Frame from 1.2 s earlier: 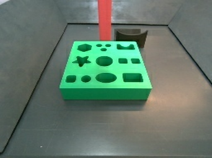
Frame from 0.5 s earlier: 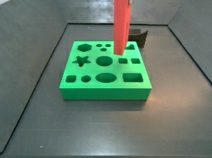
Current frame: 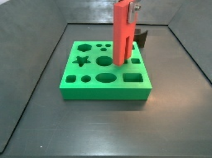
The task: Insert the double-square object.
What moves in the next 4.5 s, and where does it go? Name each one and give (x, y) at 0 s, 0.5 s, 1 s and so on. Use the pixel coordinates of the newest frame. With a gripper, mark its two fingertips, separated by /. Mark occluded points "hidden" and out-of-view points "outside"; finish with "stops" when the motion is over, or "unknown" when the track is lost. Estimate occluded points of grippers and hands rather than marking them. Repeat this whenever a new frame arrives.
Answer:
red double-square peg: (124, 32) (126, 31) (131, 31) (135, 31) (136, 33) (135, 33) (134, 35) (133, 41) (138, 48) (142, 53)
green shape-hole board: (106, 70) (106, 70) (106, 70) (106, 70) (106, 70) (106, 70) (106, 70) (107, 71) (111, 73) (114, 74)
gripper: (132, 21)/(118, 18) (131, 21)/(121, 17) (135, 20)/(129, 16) (137, 23)/(135, 18) (134, 25)/(131, 20) (136, 25)/(133, 20) (132, 27)/(130, 21) (132, 37)/(130, 30) (139, 47)/(137, 40) (144, 48)/(142, 42)

